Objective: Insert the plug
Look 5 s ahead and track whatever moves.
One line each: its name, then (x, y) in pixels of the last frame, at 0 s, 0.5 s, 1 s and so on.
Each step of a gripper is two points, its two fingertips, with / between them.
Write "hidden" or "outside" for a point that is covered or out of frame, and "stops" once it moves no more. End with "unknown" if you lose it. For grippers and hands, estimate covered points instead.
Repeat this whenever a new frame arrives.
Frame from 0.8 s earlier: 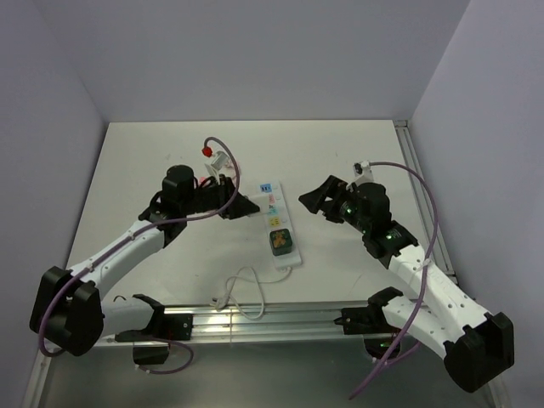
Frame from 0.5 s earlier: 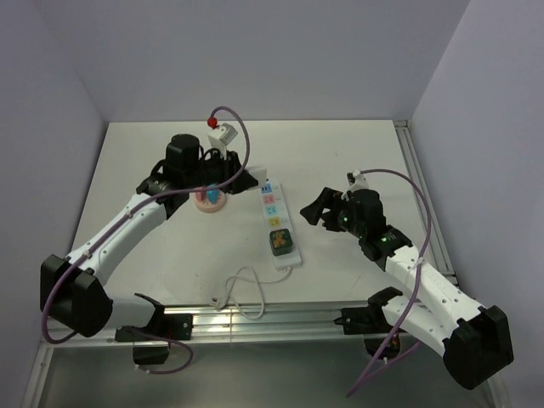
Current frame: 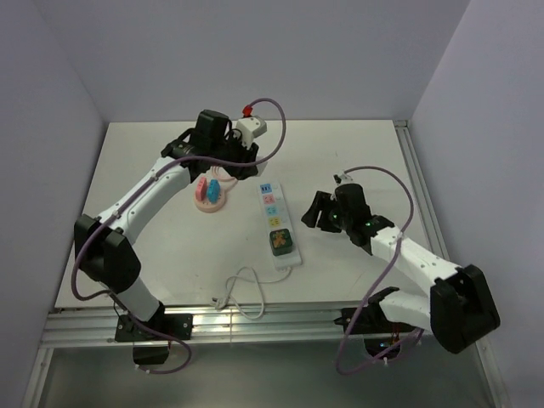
white plug adapter: (258, 167) (258, 176) (257, 186) (254, 198) (253, 208) (256, 207) (253, 208) stops
white power strip: (279, 225) (269, 227) (260, 228) stops
robot's left gripper: (251, 166)/(257, 172) (255, 177)/(260, 185) (250, 183)/(255, 191) (248, 196)/(252, 204) (247, 207)/(252, 213) stops
robot's right gripper: (303, 218)/(318, 221) (296, 208)/(302, 209) (269, 216)/(274, 217) (282, 217)/(288, 218) (296, 214)/(301, 216) stops

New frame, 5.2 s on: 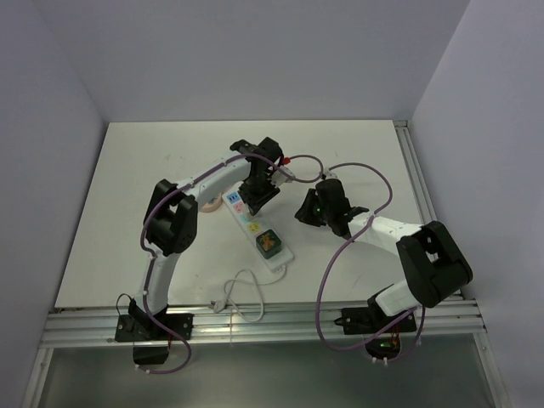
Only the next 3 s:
robot's left gripper: (249, 209)/(254, 215) (249, 209)/(254, 216) (248, 206)/(257, 217) (243, 188)/(261, 205) (218, 170)/(245, 177) (189, 198)/(215, 193) (178, 214)/(201, 208)
robot's right gripper: (296, 215)/(300, 216) (296, 215)/(300, 216) (296, 215)/(300, 216) (296, 215)/(300, 216) (292, 203)/(311, 207) (305, 190)/(327, 194) (323, 190)/(347, 195)

